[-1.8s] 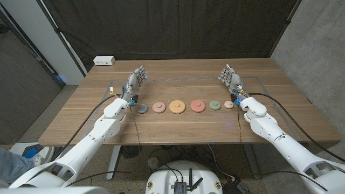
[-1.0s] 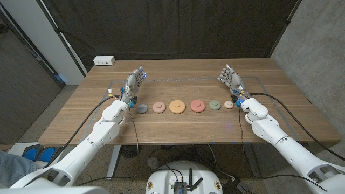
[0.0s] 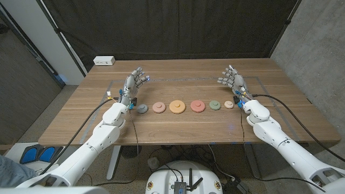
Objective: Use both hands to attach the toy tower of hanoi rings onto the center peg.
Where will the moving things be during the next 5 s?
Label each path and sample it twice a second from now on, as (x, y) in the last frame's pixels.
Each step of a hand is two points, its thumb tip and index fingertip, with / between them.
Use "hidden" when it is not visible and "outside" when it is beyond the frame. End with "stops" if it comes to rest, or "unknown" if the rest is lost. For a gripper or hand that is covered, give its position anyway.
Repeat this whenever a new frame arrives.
left robot hand: (140, 68)/(144, 72) (139, 69)/(143, 73) (139, 70)/(143, 74) (140, 71)/(144, 75) (142, 72)/(144, 76) (143, 74)/(143, 76) (145, 76)/(142, 75) (148, 78)/(142, 75) (150, 80)/(141, 75) stops
right robot hand: (230, 66)/(223, 72) (228, 66)/(222, 73) (227, 67)/(220, 74) (226, 67)/(219, 74) (224, 68)/(219, 75) (224, 69)/(220, 74) (223, 70)/(221, 75) (220, 73)/(224, 73) (219, 74)/(226, 72) stops

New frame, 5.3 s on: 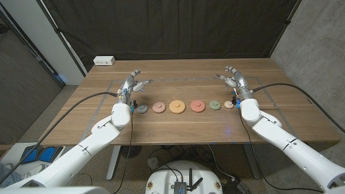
left robot hand: (153, 80)/(140, 70) (153, 81)/(141, 69) (153, 81)/(141, 68) (153, 82)/(143, 68) (153, 85)/(144, 70) (152, 88)/(145, 73) (152, 89)/(146, 76) stops
right robot hand: (216, 75)/(226, 67) (216, 76)/(225, 65) (215, 77)/(223, 64) (216, 80)/(223, 66) (217, 84)/(223, 69) (218, 86)/(224, 72) (218, 89)/(224, 76) (219, 90)/(224, 79) (220, 93)/(224, 81) (221, 95)/(225, 84) (222, 99)/(225, 86)

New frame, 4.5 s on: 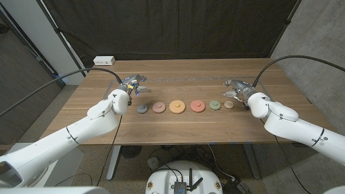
right robot hand: (221, 95)/(225, 84) (222, 99)/(225, 86) (222, 101)/(224, 88) (217, 102)/(220, 89) (213, 103)/(215, 89) (208, 104)/(209, 89) (204, 104)/(206, 89) (201, 105)/(203, 90) (199, 106)/(201, 91) (197, 107)/(199, 91) (196, 108)/(199, 93)

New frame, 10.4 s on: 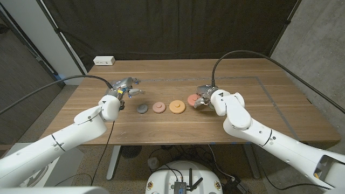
coral red ring: (195, 100) (192, 100) (189, 100) (184, 100) (181, 101) (178, 101) (177, 102) (177, 103) stops
left robot hand: (145, 92)/(140, 81) (143, 92)/(137, 82) (141, 92)/(136, 82) stops
right robot hand: (195, 107)/(197, 94) (192, 107)/(195, 94) (189, 106)/(191, 93) (185, 107)/(186, 93) (182, 107)/(183, 94) (179, 108)/(180, 95) (178, 109)/(179, 96) (178, 110)/(179, 97) stops

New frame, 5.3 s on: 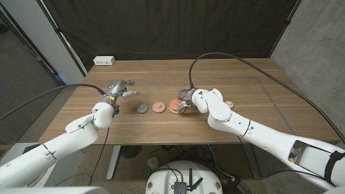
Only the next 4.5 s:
right robot hand: (177, 111)/(179, 99) (179, 112)/(180, 99) (179, 111)/(180, 98) (180, 109)/(181, 96) (181, 105)/(183, 92) (184, 102)/(185, 89) (189, 100)/(190, 88) (194, 98)/(194, 87) (199, 98)/(200, 87) (205, 99)/(206, 88)

